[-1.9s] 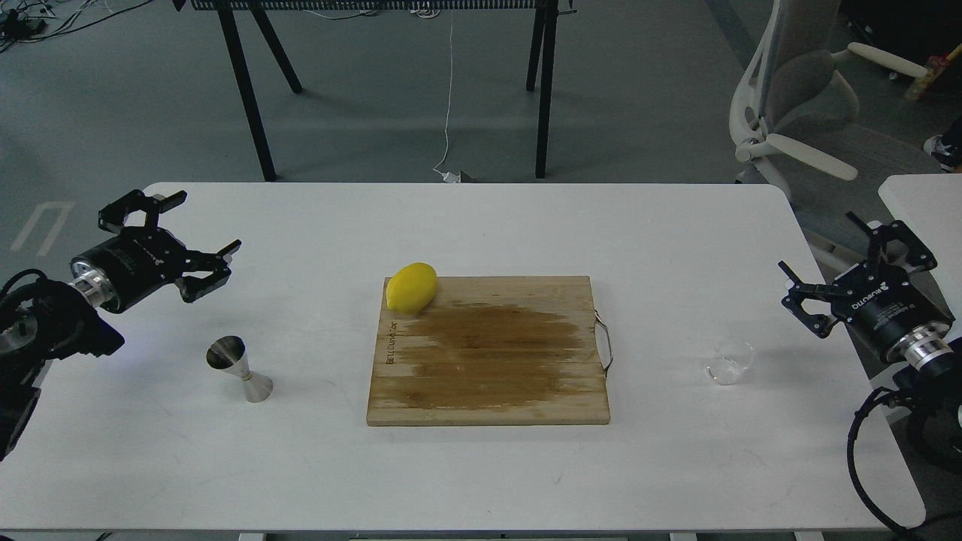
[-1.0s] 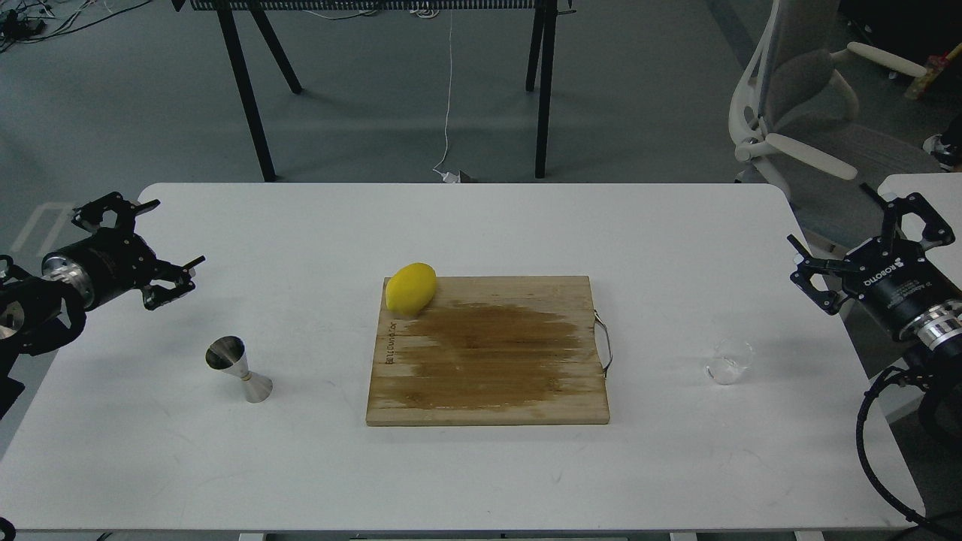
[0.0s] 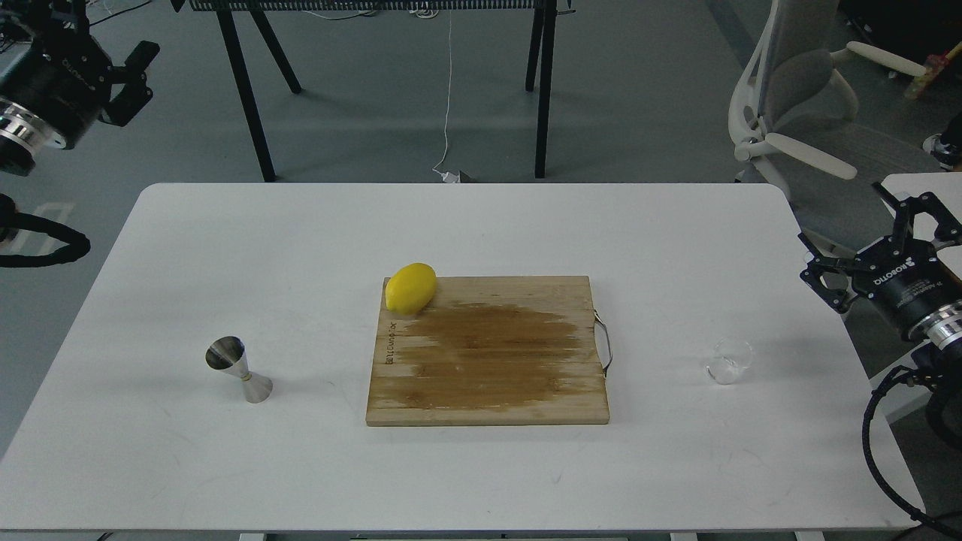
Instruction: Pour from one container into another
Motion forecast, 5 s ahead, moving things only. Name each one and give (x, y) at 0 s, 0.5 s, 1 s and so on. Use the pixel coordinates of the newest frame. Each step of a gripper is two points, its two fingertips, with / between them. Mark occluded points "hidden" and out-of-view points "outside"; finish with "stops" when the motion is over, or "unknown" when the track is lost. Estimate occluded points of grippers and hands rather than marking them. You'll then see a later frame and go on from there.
steel jigger: (239, 368) (239, 368) (239, 368) (239, 368) (239, 368) (239, 368) (239, 368) (234, 350) (222, 303) (381, 170) (534, 259)
robot's left gripper: outside/(155, 49) (235, 86)/(224, 123) (168, 154)/(121, 154) (192, 316)/(149, 316) (209, 363)/(166, 363) (241, 393)/(200, 394) (260, 381)/(220, 385) (283, 364)/(250, 368) (257, 318)/(249, 318) (350, 106)/(342, 104) (607, 292)/(601, 283)
robot's right gripper: (875, 187)/(806, 233) (884, 192)/(814, 237) (889, 202)/(820, 245) (889, 214)/(822, 257) (894, 229)/(827, 271) (894, 232)/(827, 273) (896, 231)/(829, 272) (898, 233)/(830, 274) (898, 239)/(831, 280) (924, 247)/(855, 286) (943, 256)/(872, 293)

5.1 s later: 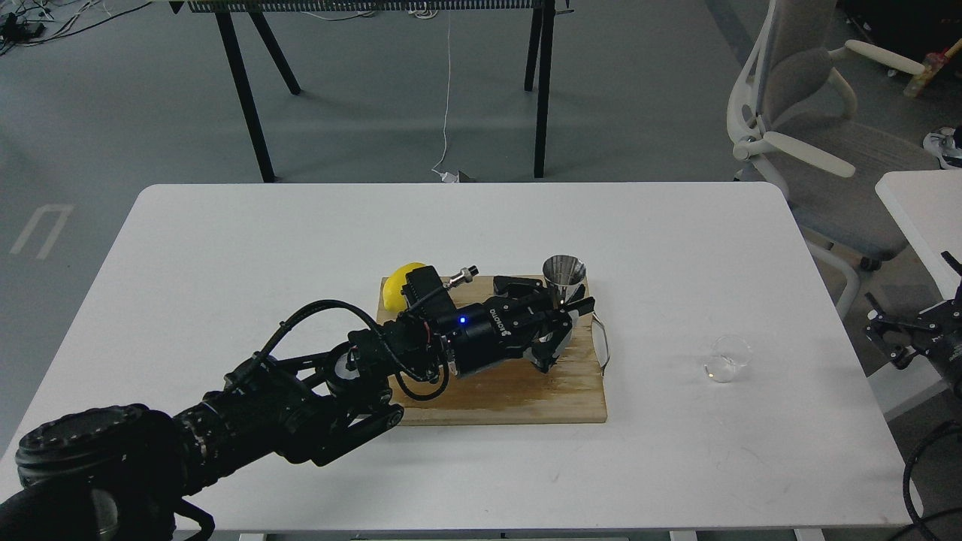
steel jigger: (564, 293) (510, 301) (506, 317) (502, 333) (501, 341) stops
robot's left gripper: (594, 305)/(589, 297) (535, 311)/(526, 301) (535, 343)/(516, 319) (536, 356)/(504, 315) (533, 370)/(501, 332) (500, 359)/(467, 324) (459, 372)/(430, 342) (254, 189)/(222, 197) (71, 99)/(128, 158) (117, 119)/(178, 170) (118, 145)/(176, 195)
robot's right gripper: (947, 256)/(875, 293) (960, 257)/(888, 294) (958, 259)/(886, 295) (959, 268)/(887, 304) (957, 272)/(885, 307) (960, 275)/(888, 310) (960, 281)/(889, 316) outside/(891, 311) (912, 243)/(844, 282) (863, 416)/(802, 416) (839, 355)/(778, 357)

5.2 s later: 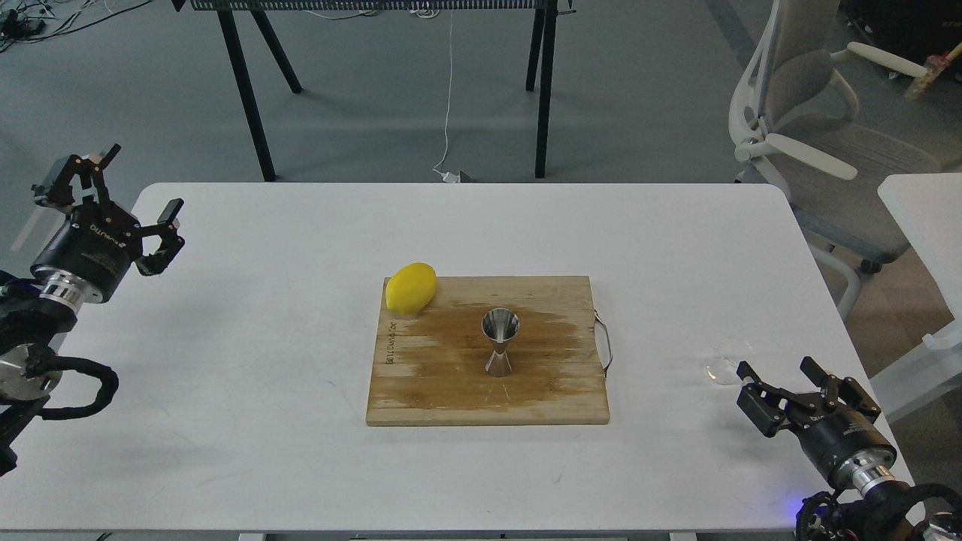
small clear glass cup: (731, 362) (731, 362) (731, 362) (727, 349) (714, 299) (606, 219) (521, 255) (509, 284) (504, 296) stops
robot's left gripper: (117, 148)/(175, 198) (116, 155)/(174, 204) (117, 164)/(173, 213) (117, 165)/(173, 214) (114, 172)/(170, 220) (130, 173)/(185, 221) (142, 178)/(196, 225) stops
robot's right gripper: (812, 358)/(753, 361) (792, 371)/(735, 375) (769, 364)/(714, 369) (733, 357)/(710, 360) (724, 307)/(706, 311) (578, 165)/(567, 185) (514, 230)/(515, 249) (500, 261)/(505, 277) (497, 274)/(504, 288) (491, 285)/(499, 298) (488, 276)/(497, 289)

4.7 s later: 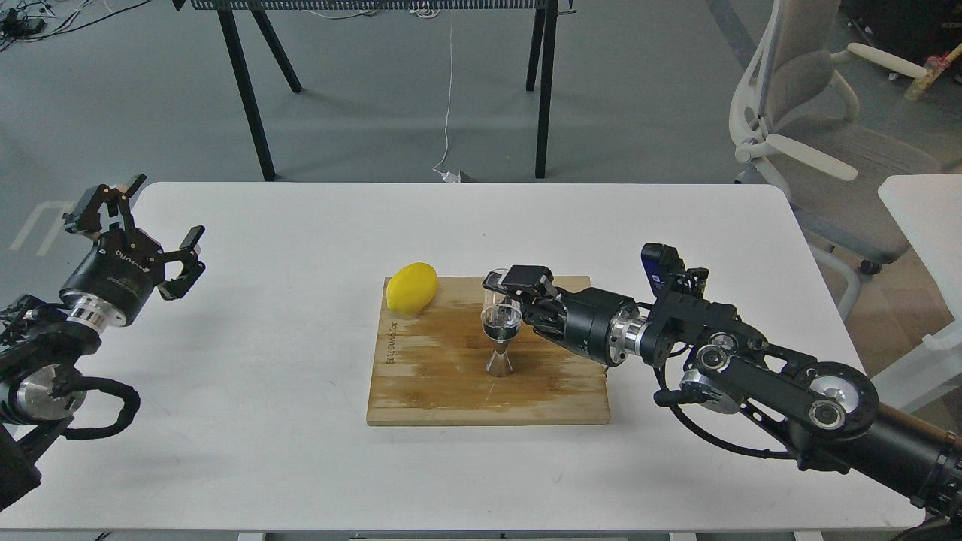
small clear glass cup: (502, 299) (498, 296) (495, 293) (550, 268) (615, 236) (687, 216) (738, 322) (739, 349) stops
robot's left gripper: (143, 180)/(197, 227) (143, 180)/(197, 227) (143, 180)/(196, 227) (143, 180)/(196, 227) (143, 180)/(196, 227) (143, 193)/(196, 240) (155, 198)/(206, 244) (157, 199)/(208, 245) (157, 199)/(208, 245) (157, 199)/(208, 245) (155, 209)/(205, 255)
robot's right gripper: (490, 283)/(499, 296) (481, 284)/(492, 295) (480, 282)/(492, 291) (481, 283)/(494, 290) (490, 228)/(496, 245) (681, 200)/(661, 205) (745, 327)/(726, 326) (749, 347)/(722, 345) (754, 351)/(712, 349) (762, 355)/(706, 352) (807, 333)/(743, 337)

